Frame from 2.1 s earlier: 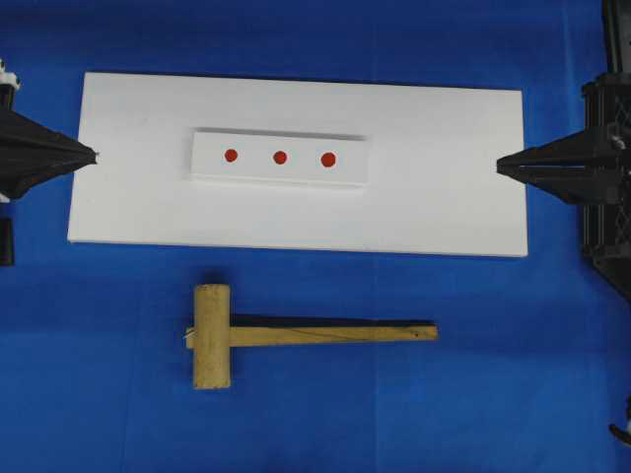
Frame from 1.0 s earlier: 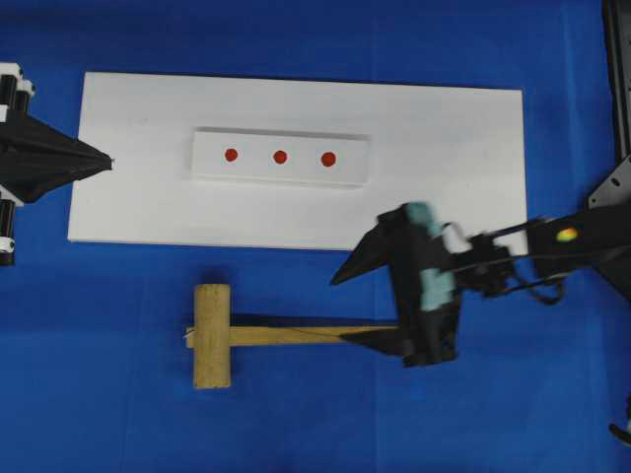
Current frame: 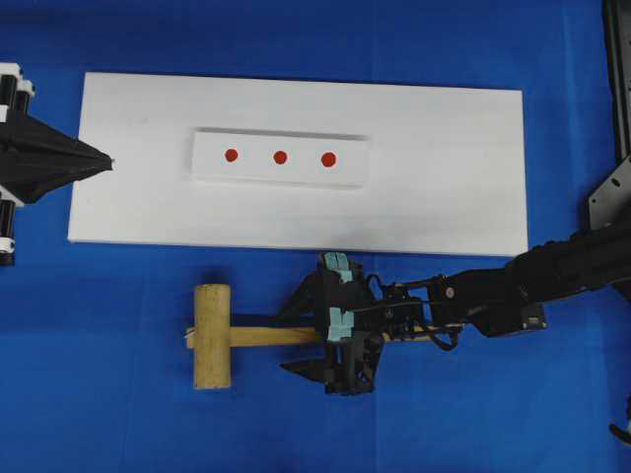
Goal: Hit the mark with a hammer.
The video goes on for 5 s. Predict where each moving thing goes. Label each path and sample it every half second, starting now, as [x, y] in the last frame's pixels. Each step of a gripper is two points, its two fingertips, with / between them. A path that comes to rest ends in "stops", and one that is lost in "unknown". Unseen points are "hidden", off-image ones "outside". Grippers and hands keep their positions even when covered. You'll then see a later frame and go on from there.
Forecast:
wooden mallet: [312, 336] [312, 336] [330, 332] [331, 320] [325, 195] [314, 174] [307, 166] [305, 159] stops
left gripper: [111, 160]/[111, 168] [111, 160]/[111, 168] [109, 159]/[109, 167] [109, 159]/[109, 167] [110, 160]/[110, 168] [111, 160]/[111, 168] [112, 157]/[112, 167] [114, 152]/[112, 165] [117, 134]/[109, 175] [159, 120]/[168, 178] [196, 121]/[198, 170]
right gripper: [277, 316]/[280, 366] [278, 322]/[278, 346] [286, 323]/[289, 347] [294, 311]/[298, 336] [282, 184]/[282, 206] [271, 161]/[273, 186] [264, 152]/[268, 179] [261, 147]/[267, 174] stops

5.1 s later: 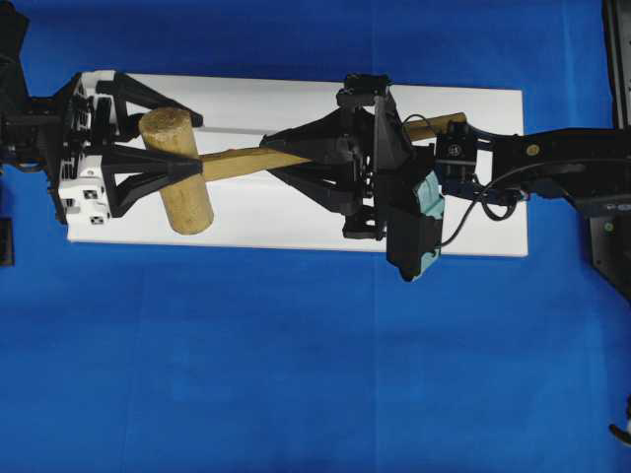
wooden mallet: [306, 154] [306, 154] [307, 159] [304, 170] [301, 179] [301, 177] [303, 174] [308, 174] [314, 173] [347, 172] [337, 162]
left gripper: [203, 121]/[202, 168] [204, 131]/[204, 164] [204, 135]/[204, 171] [202, 148]/[202, 191] [203, 159]/[200, 204] [203, 157]/[201, 202] [200, 153]/[198, 201] [193, 147]/[191, 203] [186, 142]/[183, 205] [113, 130]/[111, 192] [106, 131]/[104, 192]
right gripper: [260, 143]/[266, 170] [262, 139]/[268, 171] [269, 133]/[273, 183] [281, 141]/[287, 200] [284, 150]/[288, 207] [281, 160]/[283, 199] [283, 165]/[284, 183] [290, 164]/[290, 182] [298, 164]/[297, 181] [339, 165]/[336, 183] [334, 154]/[327, 172]

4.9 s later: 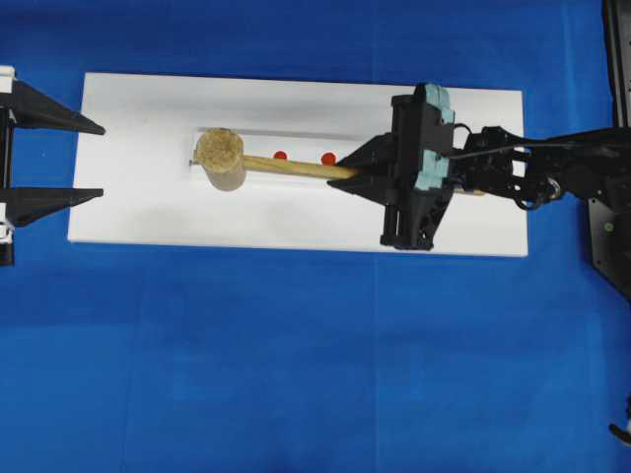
wooden mallet: [337, 171] [337, 137] [333, 149] [336, 152] [363, 154] [384, 157] [397, 157] [441, 148] [436, 172] [439, 160] [422, 156]
right gripper: [333, 165]/[327, 182] [335, 128]/[326, 147] [330, 141]/[322, 159] [334, 144]/[325, 162] [360, 146]/[351, 163] [380, 149]/[370, 166] [394, 149]/[383, 167] [442, 141]/[428, 160] [434, 164]/[422, 183] [435, 152]/[422, 171] [419, 148]/[407, 167]

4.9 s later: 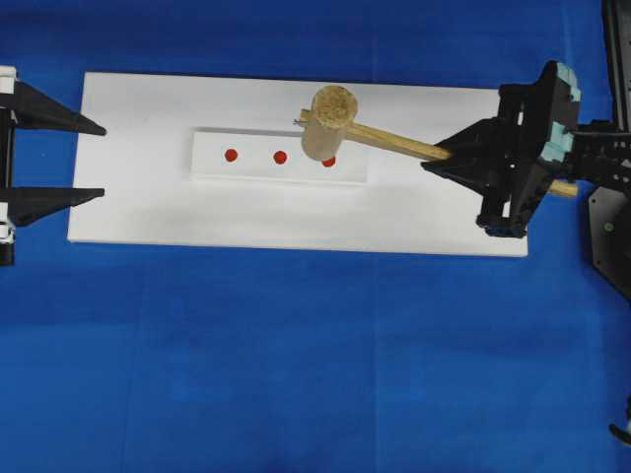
wooden mallet: [437, 153] [347, 171] [323, 178] [314, 180] [314, 180] [314, 180] [314, 182] [308, 190] [295, 204] [302, 197] [308, 197]
left gripper: [107, 132]/[104, 192] [107, 131]/[104, 191] [110, 130]/[109, 190] [151, 133]/[152, 194] [204, 134]/[207, 194] [218, 138]/[221, 191] [219, 144]/[221, 187] [216, 146]/[221, 188] [208, 149]/[222, 183] [212, 163]/[222, 172] [217, 164]/[226, 173]
right gripper: [434, 145]/[421, 165] [343, 163]/[337, 181] [318, 170]/[313, 188] [309, 172]/[304, 190] [309, 172]/[304, 190] [309, 172]/[304, 190] [307, 173]/[304, 193] [304, 170]/[303, 200] [299, 158]/[297, 211] [292, 160]/[291, 215] [289, 170]/[289, 220]

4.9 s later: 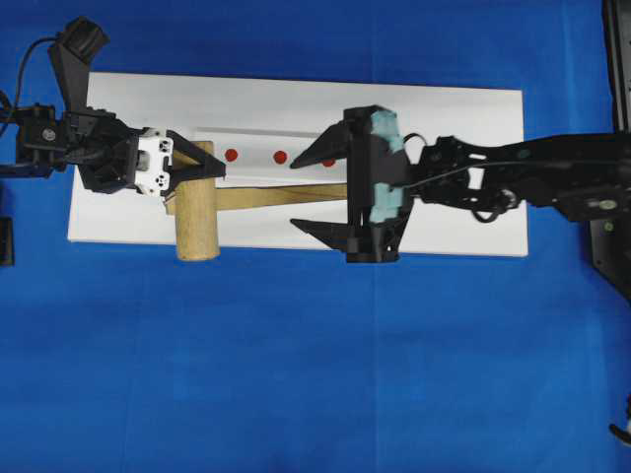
wooden mallet: [308, 195] [311, 202] [310, 203] [309, 202] [312, 205] [331, 218] [351, 231] [361, 264] [347, 318] [328, 334] [313, 336]
left gripper: [217, 163]/[226, 171] [219, 168]/[229, 176] [219, 167]/[229, 176] [219, 165]/[229, 174] [212, 162]/[222, 175] [184, 153]/[195, 176] [157, 144]/[167, 178] [144, 132]/[151, 179] [156, 119]/[160, 174] stops
right gripper: [290, 167]/[290, 221] [286, 182]/[287, 216] [288, 191]/[287, 214] [287, 190]/[286, 213] [290, 193]/[289, 215] [309, 206]/[307, 229] [327, 219]/[324, 243] [338, 252]/[335, 277] [323, 307]/[321, 332] [306, 322]/[303, 346] [295, 325]/[292, 347]

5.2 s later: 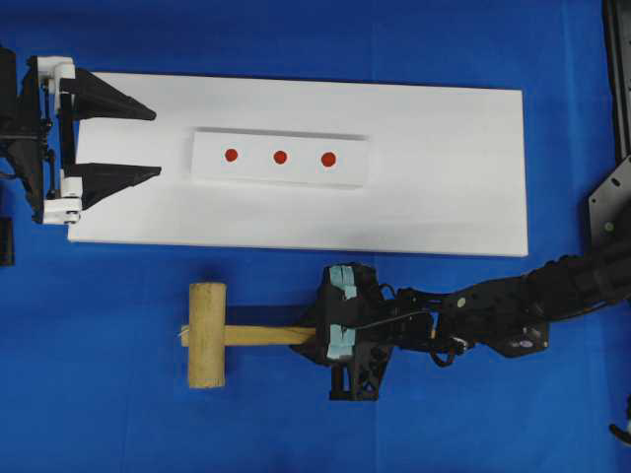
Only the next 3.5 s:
left gripper: [156, 116]/[161, 170] [156, 116]/[161, 170] [156, 116]/[161, 170] [156, 117]/[161, 171] [157, 118]/[161, 172] [156, 120]/[160, 175] [150, 127]/[152, 185] [133, 135]/[131, 195]
right gripper: [292, 325]/[289, 346] [290, 325]/[288, 350] [290, 324]/[292, 368] [294, 304]/[300, 357] [299, 284]/[308, 345] [318, 163]/[319, 221] [381, 132]/[382, 193] [477, 125]/[481, 194]

